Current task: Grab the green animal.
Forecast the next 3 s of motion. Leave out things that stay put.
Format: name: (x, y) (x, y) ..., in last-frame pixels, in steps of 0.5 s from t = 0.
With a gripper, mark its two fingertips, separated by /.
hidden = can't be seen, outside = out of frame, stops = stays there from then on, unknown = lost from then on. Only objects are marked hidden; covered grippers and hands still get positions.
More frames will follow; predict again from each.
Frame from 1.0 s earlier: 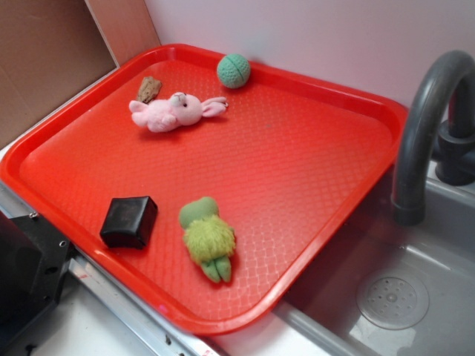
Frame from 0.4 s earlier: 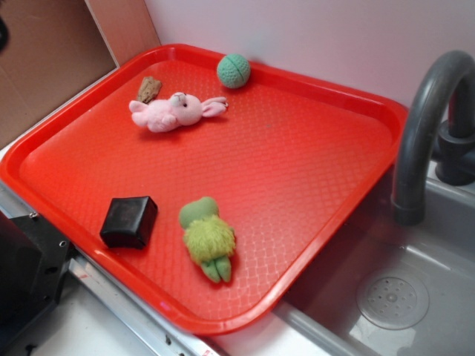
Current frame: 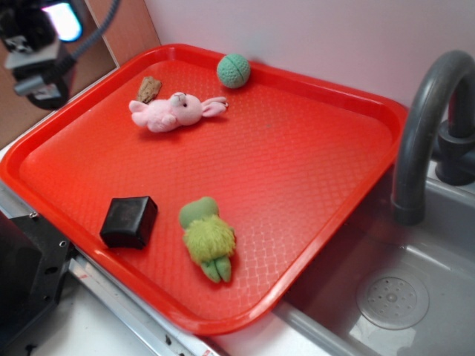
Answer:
green plush frog: (209, 237) (209, 237) (209, 237) (209, 237) (202, 212) (185, 150) (168, 88)
robot's right gripper: (74, 39)/(69, 85) (158, 95)/(108, 136) (198, 169)/(131, 198) (224, 205)/(164, 239) (234, 230)/(187, 261) (223, 239)/(191, 264) (168, 96)/(156, 128)

